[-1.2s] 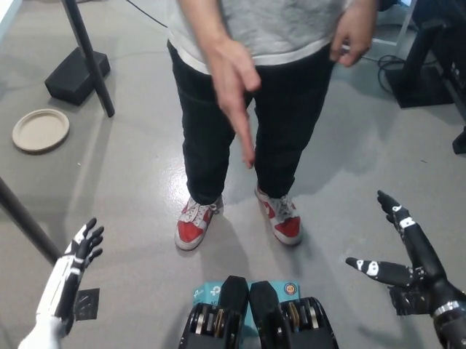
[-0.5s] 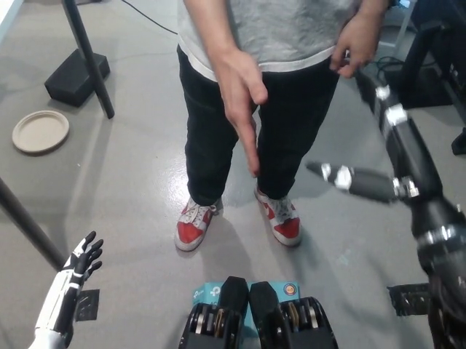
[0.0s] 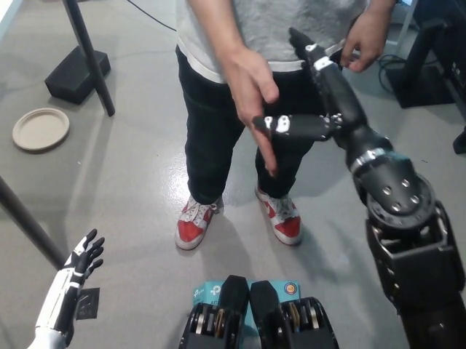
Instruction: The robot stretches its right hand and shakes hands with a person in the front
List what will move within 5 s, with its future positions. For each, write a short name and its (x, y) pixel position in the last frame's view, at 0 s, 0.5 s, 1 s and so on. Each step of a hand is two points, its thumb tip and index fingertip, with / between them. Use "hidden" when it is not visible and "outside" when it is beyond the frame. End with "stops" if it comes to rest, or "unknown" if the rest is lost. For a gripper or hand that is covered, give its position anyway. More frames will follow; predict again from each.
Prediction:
left robot hand: (85, 237)/(95, 230) (87, 235)/(97, 228) (87, 233)/(98, 226) (88, 230)/(99, 223) (89, 230)/(100, 223) (90, 231)/(100, 223) (91, 230)/(101, 223) (91, 229)/(102, 221) stops
right robot hand: (253, 121)/(291, 28) (234, 132)/(267, 54) (216, 133)/(259, 91) (225, 89)/(255, 70) (242, 53)/(272, 38) (260, 75)/(282, 59) (259, 97)/(277, 80) (263, 69)/(288, 53) (270, 65)/(293, 48) (262, 86)/(276, 63) (260, 105)/(279, 62)
human hand on the left: (272, 100)/(274, 174) (290, 100)/(296, 165) (309, 113)/(284, 156) (307, 90)/(284, 138) (333, 56)/(305, 112) (335, 74)/(314, 129) (322, 95)/(307, 141) (347, 76)/(325, 124) (355, 70)/(331, 124) (324, 75)/(310, 127) (310, 65)/(311, 128)
human hand on the right: (344, 65)/(352, 69) (344, 60)/(350, 63) (346, 58)/(352, 62) (341, 61)/(348, 64) (339, 62)/(346, 66) (340, 64)/(345, 68) (345, 56)/(352, 59) (343, 53)/(350, 56) (342, 52)/(349, 56) (339, 55)/(346, 58) (342, 50)/(349, 54)

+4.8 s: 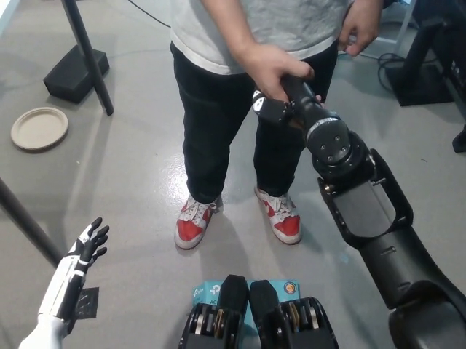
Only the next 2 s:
right robot hand: (256, 91)/(270, 67) (266, 127)/(292, 54) (319, 194)/(350, 112) (351, 252)/(378, 183) (346, 262)/(373, 198)
human hand on the left: (312, 74)/(303, 127) (307, 52)/(323, 130) (261, 71)/(264, 137) (174, 79)/(166, 116) outside
human hand on the right: (342, 49)/(349, 52) (342, 52)/(349, 55) (338, 57)/(346, 61) (321, 60)/(328, 65) (297, 51)/(306, 60)

